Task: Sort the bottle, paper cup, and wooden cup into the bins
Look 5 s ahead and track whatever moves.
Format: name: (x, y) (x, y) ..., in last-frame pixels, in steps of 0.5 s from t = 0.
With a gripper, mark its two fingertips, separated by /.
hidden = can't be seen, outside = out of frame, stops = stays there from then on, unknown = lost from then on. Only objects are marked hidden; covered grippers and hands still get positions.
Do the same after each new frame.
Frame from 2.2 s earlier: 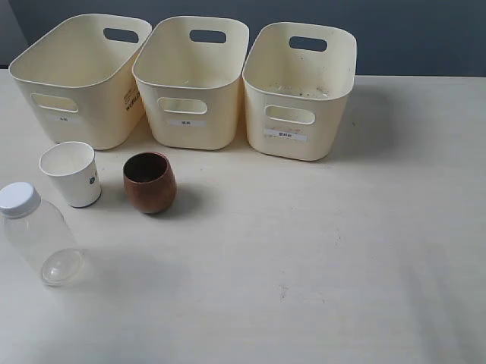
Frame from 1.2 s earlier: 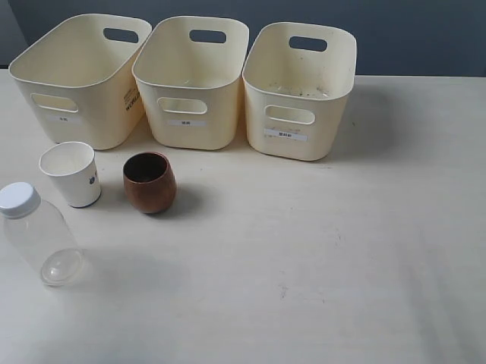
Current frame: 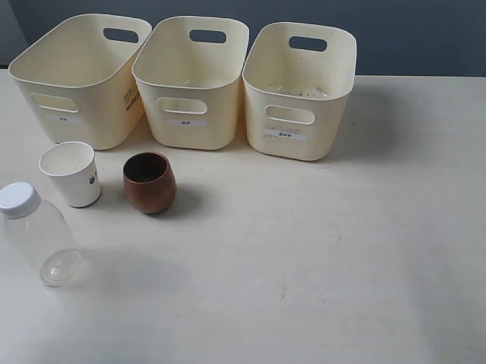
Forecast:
clear plastic bottle with white cap: (41, 235) (41, 235) (41, 235) (41, 235) (41, 235) (41, 235) (41, 235) (41, 234) (42, 231) (43, 229) (27, 193)
robot's right gripper: outside outside outside (90, 90)/(109, 61) (68, 170)/(106, 116) (16, 180)/(51, 128) (16, 213)/(44, 161) outside/(21, 159) outside/(19, 168) (2, 216)/(21, 178) (1, 211)/(18, 176)

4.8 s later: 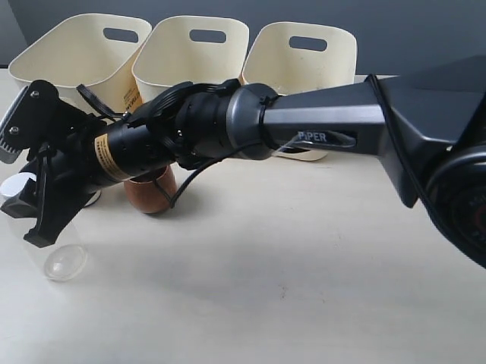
clear plastic bottle with white cap: (43, 228) (9, 153) (185, 55) (241, 40) (298, 26) (302, 47) (298, 68) (297, 76) (293, 84) stops
robot's right gripper: (3, 214)/(20, 179) outside (138, 6)/outside outside outside (286, 16)/(310, 3) (285, 42)/(308, 30) (286, 52)/(309, 42) (276, 50)/(306, 40) outside outside

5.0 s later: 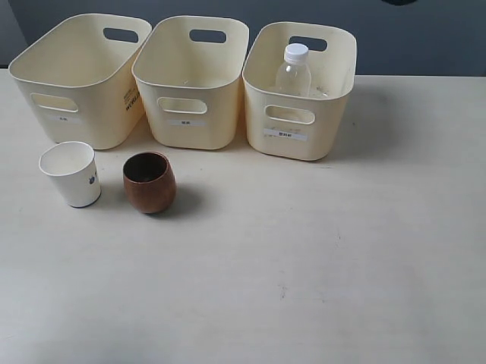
white paper cup: (72, 174) (72, 174) (72, 174) (72, 174) (72, 174) (72, 174) (72, 174) (72, 174) (72, 174) hidden (61, 142)
robot's right gripper: outside (77, 92)/(95, 50) (70, 167)/(84, 121) (56, 164)/(69, 122) (55, 172)/(67, 133) (56, 178)/(67, 140) (62, 191)/(72, 154) (60, 193)/(66, 154) (62, 198)/(67, 160) (68, 181)/(68, 180) (53, 159)/(53, 158)

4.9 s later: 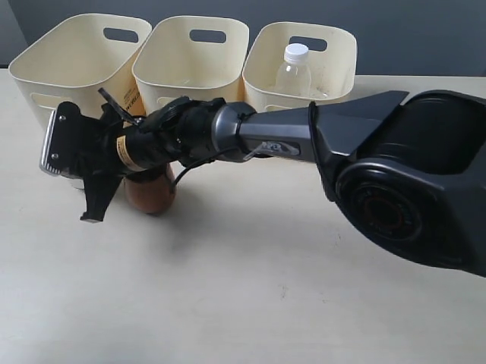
white paper cup: (73, 158) (15, 78) (101, 63) (187, 47) (192, 65) (198, 66) (189, 83) (191, 90) (192, 91) hidden hidden
robot's right gripper: (63, 173)/(63, 172) outside outside (170, 45)/(171, 44) (177, 66)/(178, 65) (188, 65)/(188, 64) (180, 70)/(196, 60) (166, 55)/(182, 45) (46, 44)/(61, 30) (101, 146)/(111, 130) (114, 180)/(126, 149)

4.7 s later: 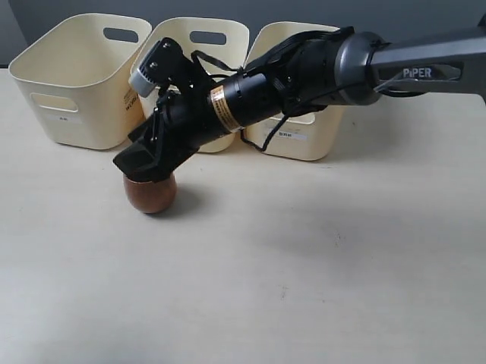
brown wooden cup: (150, 183) (152, 183) (154, 182) (156, 182) (123, 112) hidden (49, 27) (77, 42) (85, 53) hidden hidden
robot's right gripper: (115, 166)/(130, 140) (113, 185)/(126, 153) (127, 195)/(140, 165) (137, 201)/(149, 174) (124, 154)/(125, 150) outside (30, 25)/(34, 21) (69, 56)/(72, 53) (75, 67)/(78, 64) (70, 71)/(77, 65) (66, 75)/(80, 62)

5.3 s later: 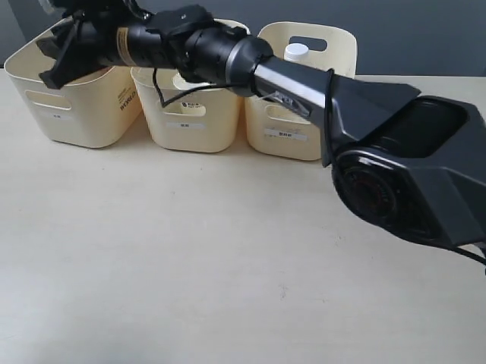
brown wooden cup: (106, 65) (111, 66) (116, 67) stops
robot's right gripper: (37, 46)/(52, 32) outside outside (32, 28)/(51, 24) (293, 46)/(317, 40) (476, 37)/outside outside outside outside outside outside

